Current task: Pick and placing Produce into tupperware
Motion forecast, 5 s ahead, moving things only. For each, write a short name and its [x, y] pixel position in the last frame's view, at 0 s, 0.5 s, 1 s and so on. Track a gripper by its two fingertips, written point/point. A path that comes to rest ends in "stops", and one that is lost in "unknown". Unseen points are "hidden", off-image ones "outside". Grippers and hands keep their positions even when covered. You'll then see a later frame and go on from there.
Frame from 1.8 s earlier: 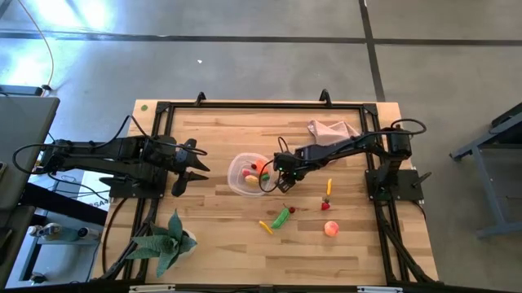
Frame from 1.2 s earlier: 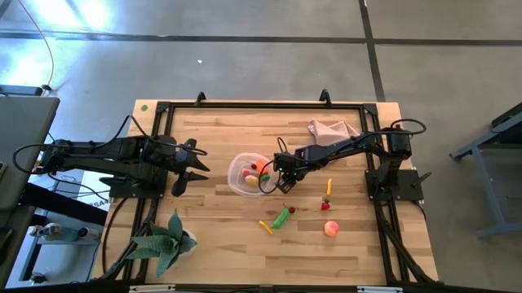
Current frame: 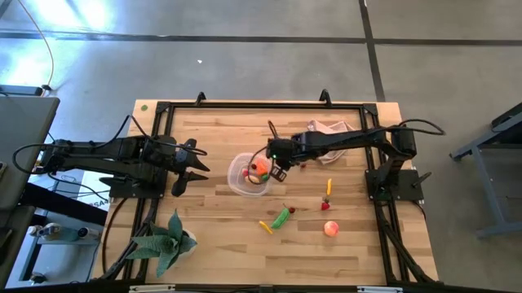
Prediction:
robot's right gripper: [279, 162]/[281, 159] [255, 165]/[256, 162] [251, 171]/[252, 168] [252, 171]/[253, 168] [252, 172]/[252, 167] [263, 166]/[264, 161] [294, 161]/[297, 157] [301, 164]/[306, 162] [300, 164]/[306, 162] [297, 163]/[305, 164] [297, 165]/[305, 168]

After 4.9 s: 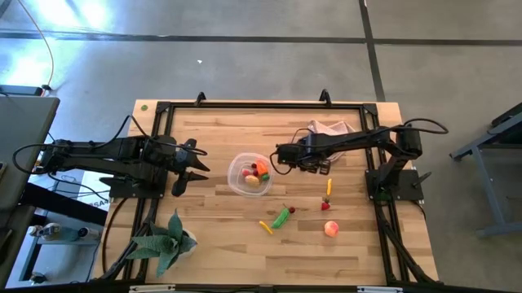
robot's right gripper: [296, 165]/[305, 168] [299, 165]/[307, 168] [299, 166]/[307, 168] [299, 165]/[305, 166] [299, 165]/[303, 166] [299, 164]/[303, 165] [276, 149]/[280, 149] [250, 150]/[253, 149] [245, 170]/[248, 168] [248, 170]/[250, 168] [249, 170]/[252, 168]

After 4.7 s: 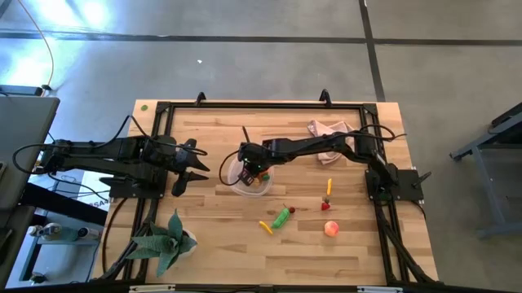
robot's right gripper: [249, 170]/[251, 168] [249, 171]/[252, 168] [248, 171]/[253, 166] [261, 162]/[267, 158] [283, 164]/[290, 161] [318, 180]/[326, 180] [327, 193]/[334, 194] [324, 188]/[334, 191] [324, 184]/[332, 187] [323, 187]/[331, 190] [323, 190]/[332, 192]

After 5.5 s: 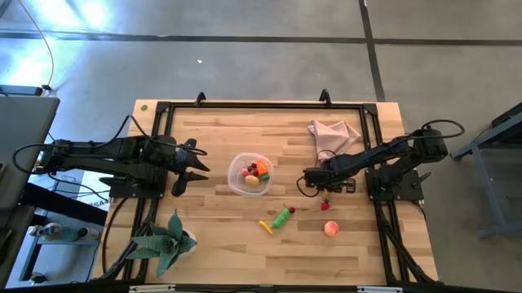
yellow toy vegetable stick: [329, 186] hidden hidden [281, 152] hidden hidden hidden hidden hidden hidden [244, 168]
robot's right gripper: [323, 189]/[328, 190] [324, 189]/[326, 189] [324, 187]/[325, 187] [296, 168]/[296, 168] [258, 152]/[259, 152] [248, 164]/[248, 164] [248, 169]/[248, 168] [248, 170]/[250, 168] [248, 170]/[250, 168] [264, 175]/[266, 173] [258, 213]/[261, 210]

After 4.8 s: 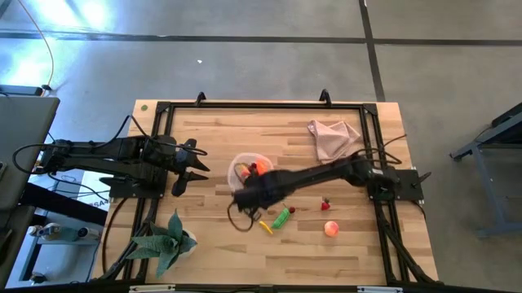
robot's right gripper: [264, 198]/[266, 195] [258, 222]/[261, 219] [258, 229]/[263, 223] [260, 230]/[266, 222] [261, 230]/[267, 223] [262, 232]/[268, 225] [263, 231]/[267, 226] [265, 229]/[267, 228] [266, 228]/[266, 227] [259, 207]/[260, 206] [240, 169]/[241, 168]

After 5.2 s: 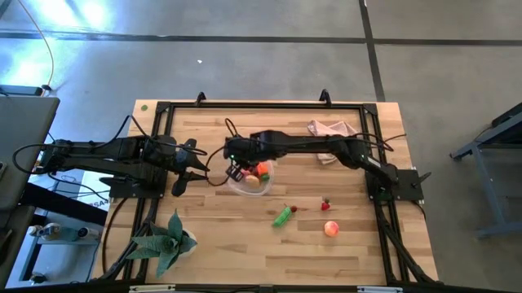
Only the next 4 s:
robot's right gripper: [241, 161]/[242, 160] [245, 162]/[246, 161] [244, 163]/[245, 162] [245, 164]/[246, 163] [245, 166]/[245, 165] [244, 167]/[246, 165] [246, 167]/[249, 163] [268, 182]/[273, 179] [271, 203]/[276, 200]

